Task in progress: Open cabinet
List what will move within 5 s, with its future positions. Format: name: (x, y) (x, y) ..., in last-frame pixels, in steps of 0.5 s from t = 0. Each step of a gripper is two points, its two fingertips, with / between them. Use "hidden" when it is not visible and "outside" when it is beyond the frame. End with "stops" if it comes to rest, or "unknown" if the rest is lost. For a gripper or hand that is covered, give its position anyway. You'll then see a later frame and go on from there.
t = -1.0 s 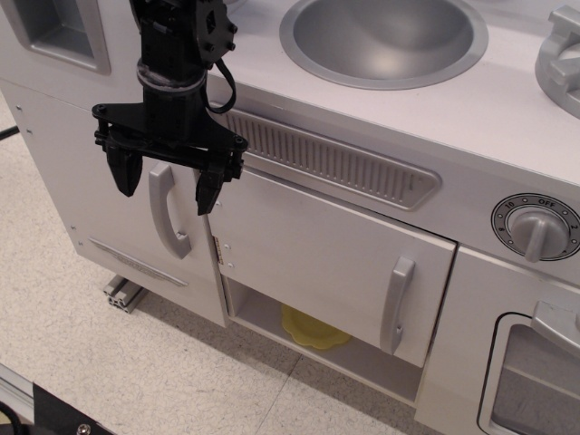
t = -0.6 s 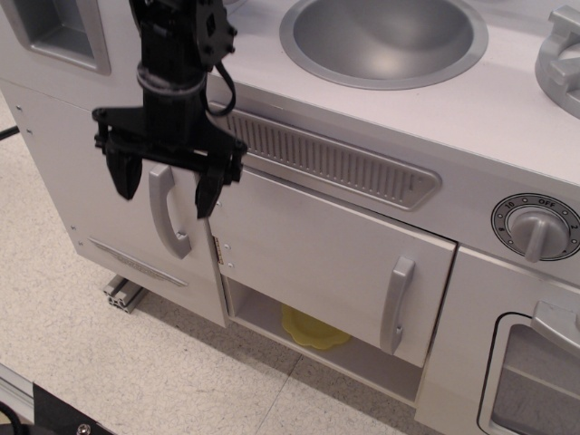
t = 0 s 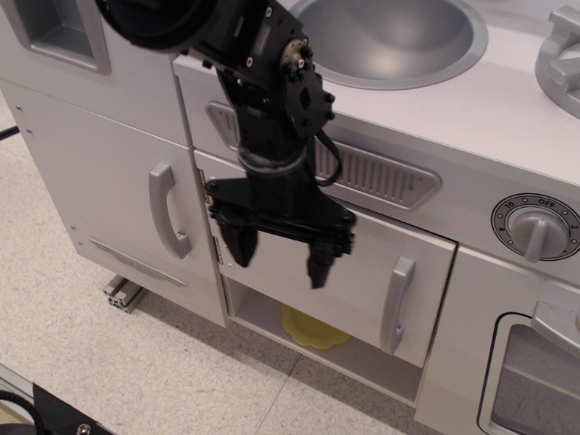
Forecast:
white cabinet door with gray handle: (323, 259) (323, 259) (323, 259) (322, 261) (316, 271) (304, 286) (302, 289) (302, 289) (302, 289) (289, 297) (246, 319)
black robot gripper: (244, 266)/(316, 288) (324, 300)/(391, 325) (350, 302)/(415, 325) (369, 311)/(399, 323) (360, 330)/(380, 340) (293, 322)/(323, 338) (233, 256)/(304, 280) (314, 240)/(389, 266) (365, 255)/(436, 284) (337, 278)/(404, 308) (266, 297)/(333, 324)

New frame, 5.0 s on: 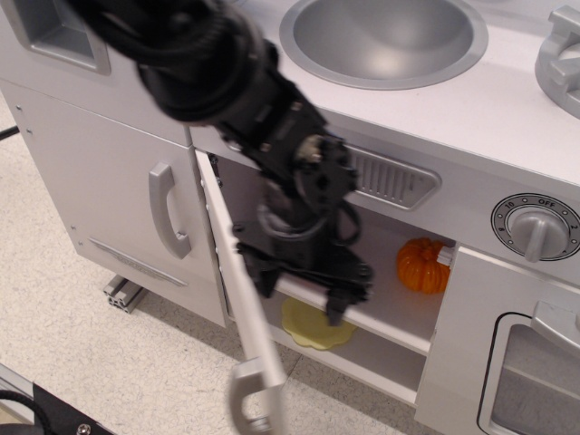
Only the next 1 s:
white cabinet door with gray handle: (246, 319) (169, 330) (150, 328)
black robot gripper: (266, 297)/(333, 324) (181, 274)/(249, 294) (169, 275)/(233, 297)

